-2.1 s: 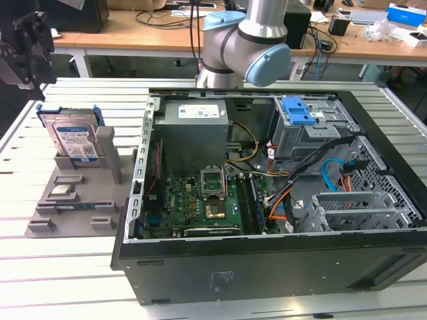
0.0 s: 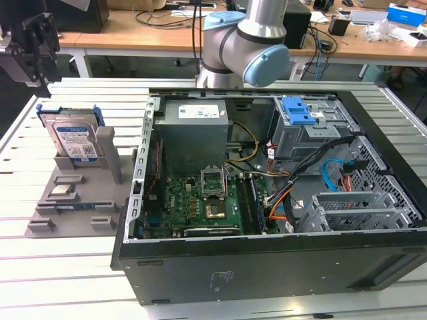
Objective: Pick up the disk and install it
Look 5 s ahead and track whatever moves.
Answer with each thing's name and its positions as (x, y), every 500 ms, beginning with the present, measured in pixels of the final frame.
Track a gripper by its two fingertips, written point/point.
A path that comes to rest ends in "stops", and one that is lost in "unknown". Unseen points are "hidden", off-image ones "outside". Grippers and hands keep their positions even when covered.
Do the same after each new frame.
gripper: (53, 81)/(43, 96) (54, 82)/(44, 97) (54, 83)/(44, 98) (55, 84)/(45, 99) (55, 87)/(46, 101) (57, 91)/(48, 105) (59, 93)/(50, 108) (60, 91)/(51, 106) (61, 91)/(53, 105) (66, 105)/(59, 119) (67, 110)/(61, 125)

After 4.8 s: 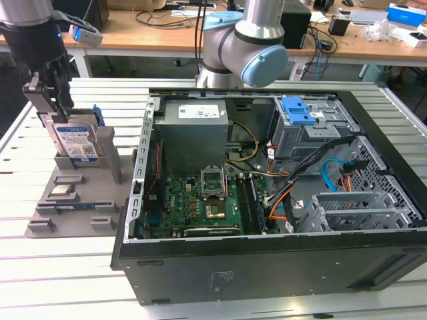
gripper: (66, 108)/(60, 123) (68, 112)/(62, 127) (69, 116)/(64, 131) (69, 118)/(64, 132) (69, 119)/(64, 134) stops

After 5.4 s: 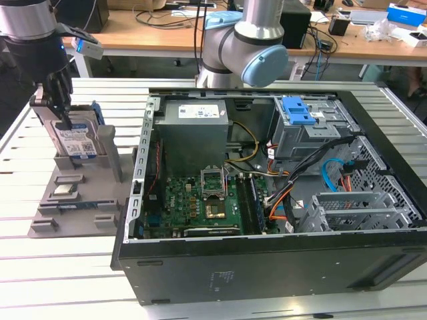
hard disk in blue caddy: (73, 133) (71, 130) (70, 128) (69, 125) (67, 121) (65, 117) (64, 112) (62, 107) (59, 99) (58, 93) (56, 85)
gripper: (67, 120)/(64, 129) (66, 117)/(63, 126) (65, 114)/(62, 123) (64, 110)/(60, 119) (63, 107)/(59, 116) (61, 102)/(57, 111) (59, 96)/(55, 105) (58, 91)/(54, 99) (55, 81)/(51, 89) (53, 75)/(49, 83) (50, 64)/(45, 72)

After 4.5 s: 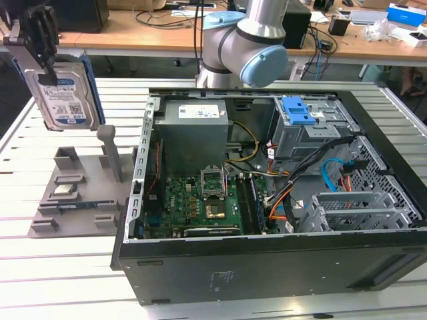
hard disk in blue caddy: (58, 93) (56, 85) (54, 76) (52, 68) (51, 60) (49, 52) (48, 45) (47, 40) (45, 35) (44, 31) (43, 26)
gripper: (53, 75)/(49, 83) (50, 64)/(45, 72) (47, 55)/(43, 63) (45, 46)/(39, 53) (42, 38)/(37, 45) (40, 31)/(34, 38) (37, 23)/(32, 30) (34, 12)/(28, 19) (32, 4)/(25, 11) outside/(23, 3) outside

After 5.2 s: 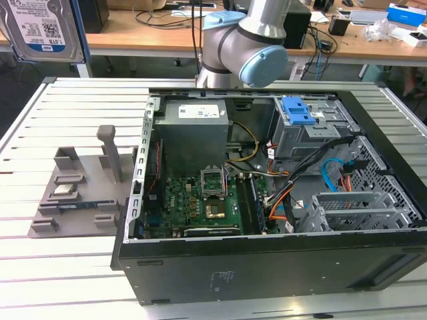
hard disk in blue caddy: (42, 25) (41, 20) (39, 17) (38, 14) (37, 11) (37, 8) (36, 5) (39, 1) hidden hidden hidden

